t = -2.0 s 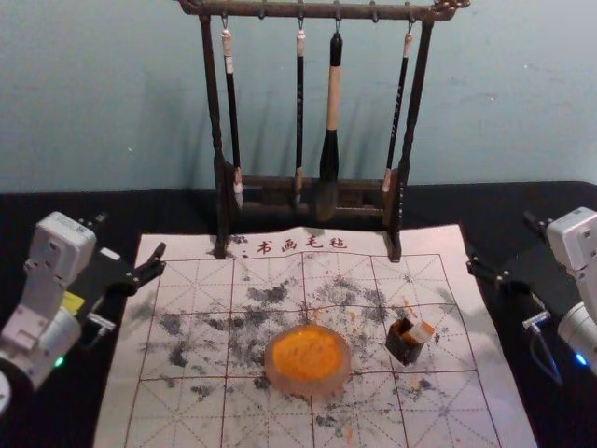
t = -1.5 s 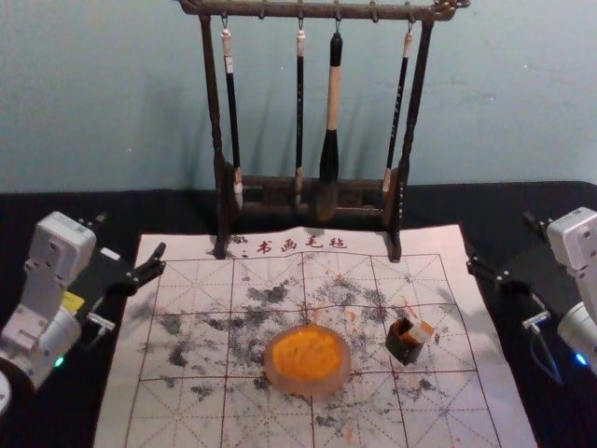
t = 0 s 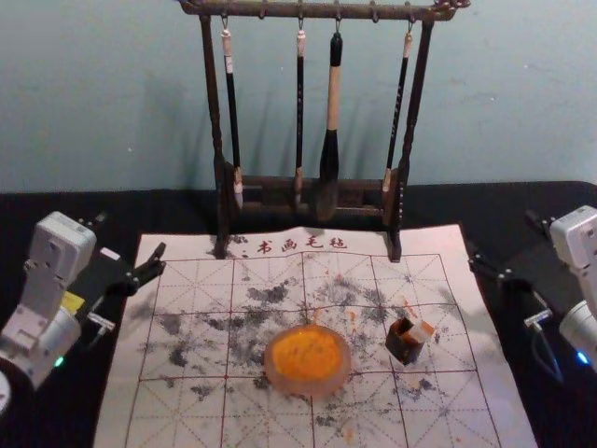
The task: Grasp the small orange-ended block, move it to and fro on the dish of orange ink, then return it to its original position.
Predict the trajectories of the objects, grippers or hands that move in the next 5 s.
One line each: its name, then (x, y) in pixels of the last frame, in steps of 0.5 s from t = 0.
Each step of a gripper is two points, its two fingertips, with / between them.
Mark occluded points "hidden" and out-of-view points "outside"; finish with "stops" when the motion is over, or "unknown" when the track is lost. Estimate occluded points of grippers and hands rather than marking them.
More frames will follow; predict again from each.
robot's right gripper: (471, 242)/(525, 213) (477, 235)/(533, 206) (457, 271)/(507, 234) (427, 327)/(471, 285) (416, 356)/(457, 314) (415, 357)/(455, 316) (414, 349)/(454, 310) (412, 347)/(451, 309) (410, 347)/(449, 309) (410, 347)/(449, 309) (417, 338)/(441, 315)

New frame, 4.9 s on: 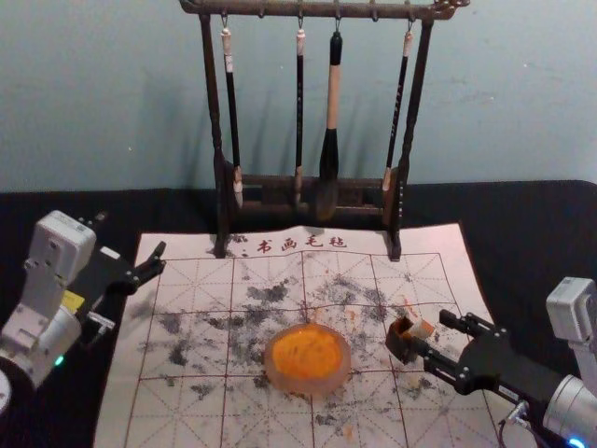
small orange-ended block: (413, 338) (415, 335) (415, 335) (415, 335) (415, 325) (423, 302) (395, 304) (357, 310) (335, 331) (324, 349) (315, 349)
robot's right gripper: (415, 340)/(443, 313) (426, 332)/(435, 323) (430, 330)/(434, 326) (430, 330)/(434, 326) (430, 322)/(434, 318) (441, 301)/(446, 297) (424, 294)/(428, 290) (376, 301)/(380, 295) (349, 321)/(351, 316) (335, 340)/(337, 334) (327, 345)/(330, 339)

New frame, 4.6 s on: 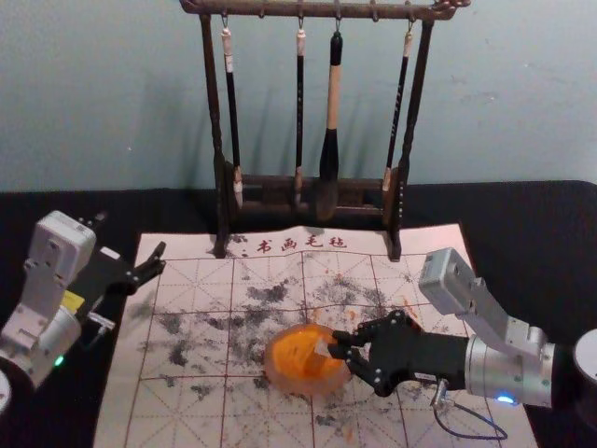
small orange-ended block: (322, 353) (313, 348) (317, 335) (329, 337) (328, 341) (323, 344) (318, 348) (327, 344) (335, 340) (331, 341) (323, 342)
robot's right gripper: (333, 342)/(335, 336) (326, 344)/(328, 338) (328, 328)/(330, 323) (340, 323)/(343, 317) (353, 341)/(356, 335) (343, 350)/(346, 344) (331, 344)/(333, 338) (334, 327)/(337, 321) (348, 328)/(350, 322) (348, 342)/(351, 336) (335, 346)/(337, 340)

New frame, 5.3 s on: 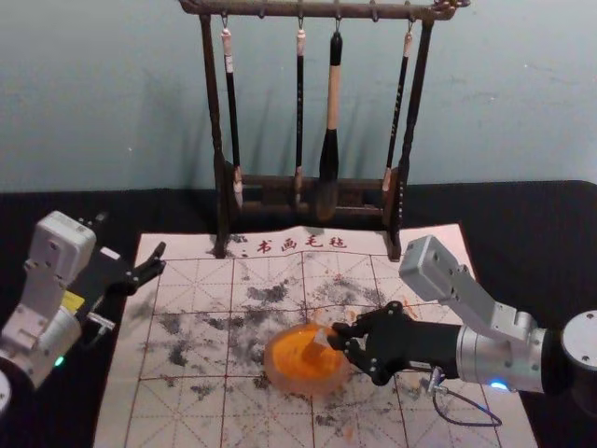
small orange-ended block: (319, 343) (329, 339) (331, 348) (322, 354) (314, 342) (322, 337) (324, 339) (323, 342) (324, 339) (328, 336) (346, 326)
robot's right gripper: (332, 338)/(334, 332) (340, 326)/(342, 320) (345, 339)/(348, 333) (334, 348)/(336, 342) (324, 337)/(326, 331) (333, 326)/(336, 321) (342, 336)/(345, 330) (338, 339)/(340, 333) (337, 331)/(339, 326) (339, 331)/(341, 325) (352, 323)/(355, 317)

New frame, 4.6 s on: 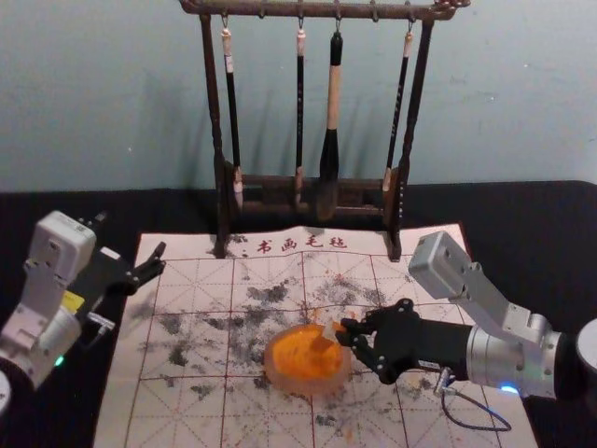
small orange-ended block: (328, 336) (351, 324) (399, 308) (425, 314) (423, 324) (420, 335) (418, 337) stops
robot's right gripper: (339, 331)/(342, 325) (358, 321)/(361, 315) (410, 305)/(413, 299) (441, 306)/(445, 301) (443, 319)/(446, 314) (435, 331)/(438, 325) (430, 333)/(434, 327) stops

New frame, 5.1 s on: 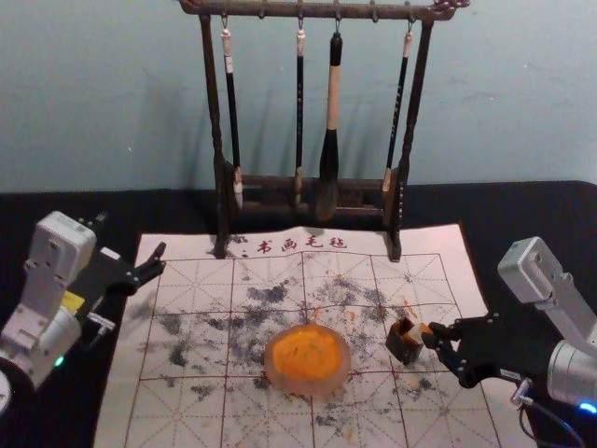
robot's right gripper: (427, 333)/(430, 328) (423, 336)/(431, 324) (413, 347)/(437, 313) (410, 354)/(443, 308) (414, 327)/(452, 284) (469, 259)/(524, 231) (485, 302)/(540, 280) stops

